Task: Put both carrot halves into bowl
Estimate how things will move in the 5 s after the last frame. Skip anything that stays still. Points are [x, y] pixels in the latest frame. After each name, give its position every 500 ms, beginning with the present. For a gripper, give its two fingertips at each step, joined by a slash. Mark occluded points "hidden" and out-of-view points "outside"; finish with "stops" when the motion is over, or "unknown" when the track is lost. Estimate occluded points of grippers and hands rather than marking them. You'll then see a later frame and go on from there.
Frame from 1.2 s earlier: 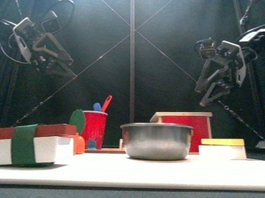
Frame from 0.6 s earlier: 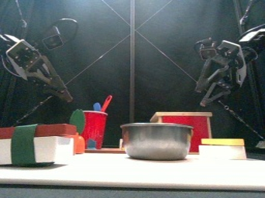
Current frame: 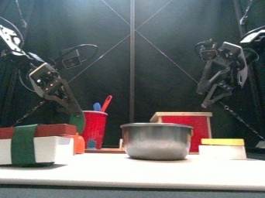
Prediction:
carrot half with green leaves: [77, 133] [77, 133] [93, 113] [126, 100] [145, 107] [148, 123] [148, 127] stops
left gripper: [82, 116]/[77, 117] [82, 128]/[78, 126] [97, 107]/[94, 107] [131, 94]/[128, 93] [152, 102]/[149, 101] [156, 114]/[147, 114] [127, 112]/[120, 113] [90, 106]/[87, 107] [82, 121]/[80, 121] [74, 136]/[72, 135] [70, 144]/[69, 142]
right gripper: [199, 93]/[204, 107] [203, 99]/[208, 112] [204, 101]/[209, 113] [204, 101]/[210, 114] [205, 101]/[210, 114] [205, 102]/[211, 115] [206, 102]/[213, 115] stops

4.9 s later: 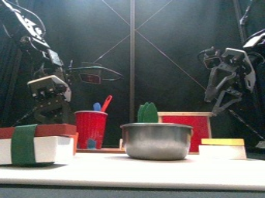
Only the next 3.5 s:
carrot half with green leaves: [148, 127] [148, 127] [148, 127] [148, 127] [150, 127] [154, 127] stops
plain orange carrot half: [70, 144] [84, 125] [114, 105] [134, 104] hidden hidden hidden hidden
left gripper: [67, 148]/[66, 146] [83, 130]/[81, 128] [117, 111]/[114, 110] [139, 111]/[135, 109] [145, 122]/[138, 120] [151, 132]/[140, 129] [144, 120]/[134, 121] [131, 95]/[127, 102]
right gripper: [207, 101]/[214, 115] [207, 101]/[214, 115] [208, 103]/[215, 117] [210, 105]/[217, 118] [211, 107]/[218, 119] [213, 108]/[219, 120] [212, 104]/[219, 118] [211, 98]/[219, 114]

